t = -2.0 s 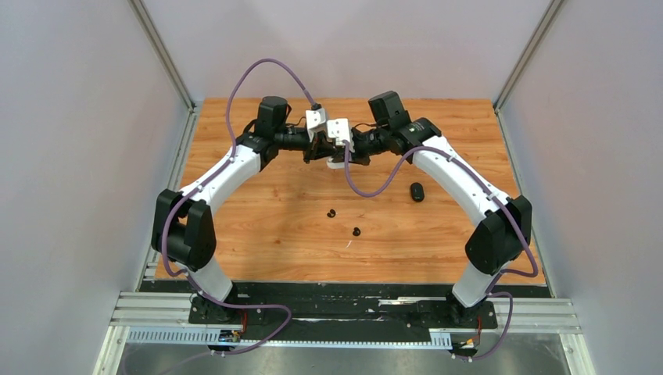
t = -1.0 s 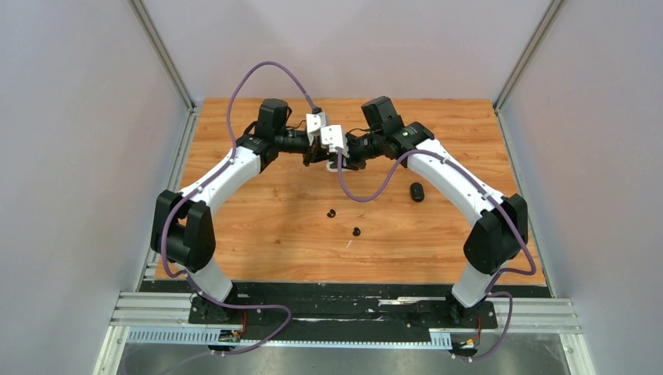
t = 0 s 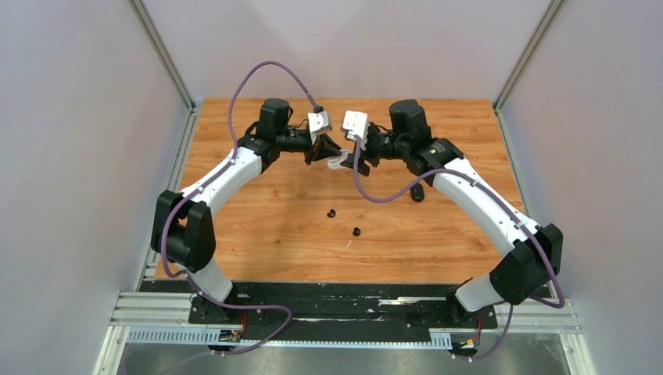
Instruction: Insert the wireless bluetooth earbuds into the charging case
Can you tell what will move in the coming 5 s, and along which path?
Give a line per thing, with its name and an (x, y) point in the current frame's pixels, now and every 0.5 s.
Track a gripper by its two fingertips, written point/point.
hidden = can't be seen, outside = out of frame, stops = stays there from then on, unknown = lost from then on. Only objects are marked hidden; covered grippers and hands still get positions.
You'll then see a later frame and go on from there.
white charging case: (338, 161) (337, 157) (336, 159) (336, 161) (336, 160) (336, 160) (336, 158) (338, 154) (341, 146) (343, 138) (345, 133)
robot's left gripper: (341, 151)/(342, 153) (340, 148)/(340, 149) (339, 149)/(340, 151) (339, 150)/(340, 151) (339, 149)/(340, 151) (340, 148)/(340, 150) (339, 149)/(340, 151) (340, 142)/(340, 144) (344, 127)/(345, 129) stops
robot's right gripper: (342, 163)/(347, 139) (338, 166)/(351, 142) (332, 159)/(345, 138) (331, 159)/(346, 139) (331, 155)/(347, 136) (331, 155)/(347, 136) (331, 150)/(346, 132) (361, 151)/(367, 137) (351, 152)/(350, 141) (347, 142)/(347, 139) (346, 141)/(346, 138)

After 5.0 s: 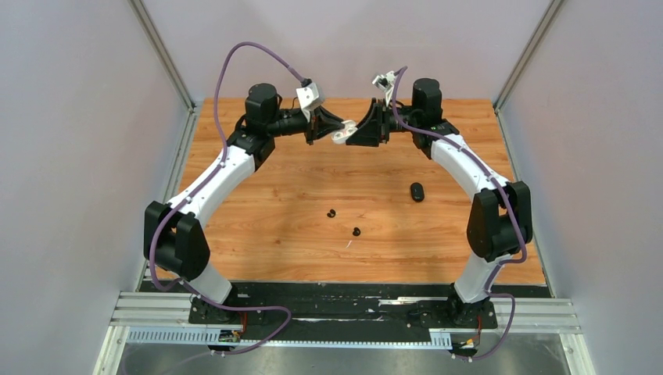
white charging case: (345, 133) (345, 134) (346, 135) (346, 135) (346, 135) (344, 134) (344, 136) (347, 134) (347, 137) (334, 159) (322, 182)
robot's left gripper: (344, 123)/(345, 125) (345, 125)/(346, 127) (346, 127)/(347, 128) (347, 126)/(347, 128) (343, 110)/(348, 125) (344, 132)/(346, 148) (342, 136)/(345, 156) (345, 130)/(351, 149) (347, 130)/(351, 141) (344, 138)/(347, 149) (317, 176)/(319, 185)
robot's right gripper: (346, 141)/(346, 138) (346, 141)/(346, 135) (347, 140)/(347, 136) (347, 140)/(347, 137) (347, 141)/(347, 138) (347, 139)/(347, 136) (346, 139)/(347, 138) (349, 136)/(350, 136) (350, 135)/(351, 135) (361, 131)/(365, 133) (393, 141)/(412, 139)

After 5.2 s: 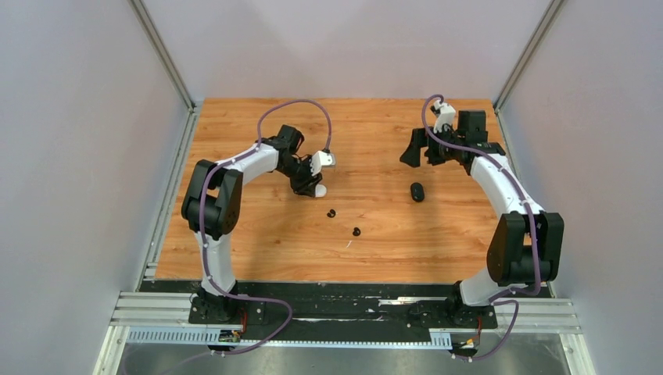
black charging case: (416, 192) (416, 192) (416, 192) (416, 191) (414, 185) (373, 154) (345, 134) stops
robot's left gripper: (314, 188)/(315, 196) (311, 177)/(315, 198) (308, 126)/(322, 149) (316, 128)/(333, 142) (316, 131)/(329, 137) (334, 131)/(339, 138) (340, 135)/(343, 142) stops
robot's right gripper: (401, 159)/(423, 154) (406, 188)/(431, 182) (407, 196)/(426, 192) (410, 195)/(423, 191) (404, 189)/(411, 182) (358, 155)/(360, 142) (347, 141)/(350, 128) (343, 144)/(346, 130) stops

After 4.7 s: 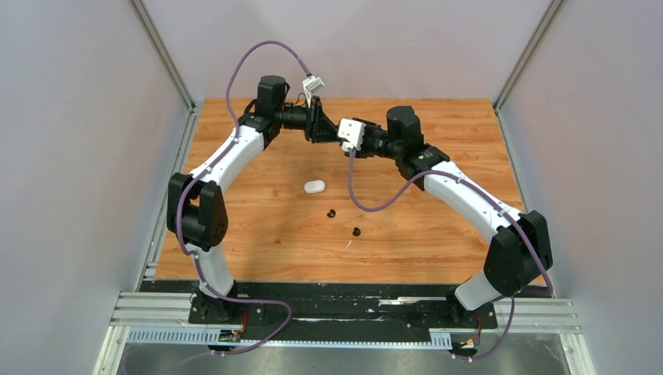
black charging case: (342, 134) (341, 139) (339, 146) (337, 149) (338, 148) (339, 149) (340, 149) (342, 141) stops
robot's left gripper: (343, 135)/(345, 138) (345, 132)/(345, 135) (335, 147)/(335, 153) (334, 150)/(333, 156) (335, 148)/(335, 154) (334, 146)/(334, 152) (336, 149)/(336, 154) (340, 140)/(340, 145) (339, 138)/(340, 143) (338, 143)/(338, 148) (340, 137)/(340, 141)
robot's right gripper: (341, 143)/(344, 129) (338, 150)/(346, 121) (351, 142)/(358, 116) (345, 154)/(347, 134) (342, 156)/(345, 138) (347, 142)/(354, 130) (349, 137)/(356, 125) (347, 146)/(350, 130) (345, 140)/(349, 130) (350, 132)/(354, 123) (348, 133)/(351, 126)

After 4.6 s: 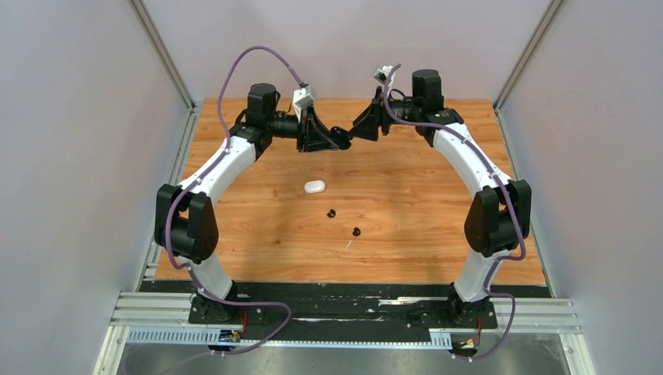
black charging case: (341, 138) (340, 137) (340, 137) (338, 150) (332, 156) stops
robot's left gripper: (339, 142)/(339, 147) (340, 137)/(341, 141) (335, 140)/(338, 149) (323, 129)/(330, 140) (326, 138)/(332, 146) (327, 145)/(332, 151) (332, 146)/(335, 150) (330, 146)/(334, 151) stops
robot's right gripper: (349, 133)/(353, 124) (349, 131)/(350, 129) (347, 133)/(347, 132) (344, 142)/(344, 141) (339, 151)/(339, 149) stops

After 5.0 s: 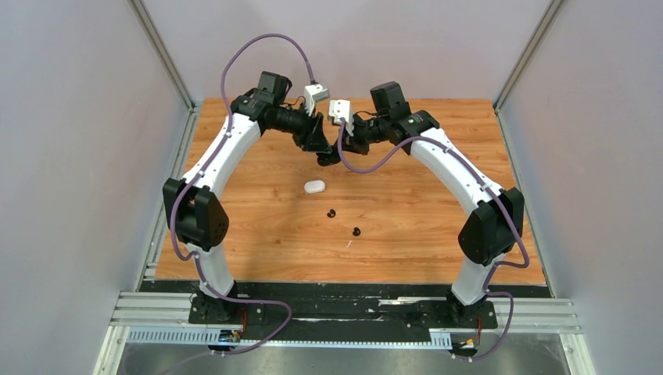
black charging case: (328, 156) (328, 156) (327, 156) (326, 155) (325, 153) (320, 144) (315, 146) (311, 155) (307, 158) (304, 160) (304, 162)
robot's left gripper: (327, 143)/(332, 150) (327, 144)/(331, 150) (327, 144)/(331, 149) (329, 149)/(329, 149) (326, 145)/(326, 145) (319, 134)/(319, 134) (317, 138)/(317, 138) (312, 148)/(312, 148) (308, 151)/(308, 151) (305, 153)/(305, 153) (304, 155)/(304, 155)
robot's right gripper: (334, 149)/(335, 148) (334, 149)/(335, 148) (334, 149)/(334, 148) (333, 149)/(333, 147) (331, 145)/(335, 129) (353, 130)/(362, 116) (365, 195)/(367, 186) (364, 233)/(367, 224) (369, 240)/(363, 225) (362, 234)/(356, 225) (361, 236)/(355, 228)

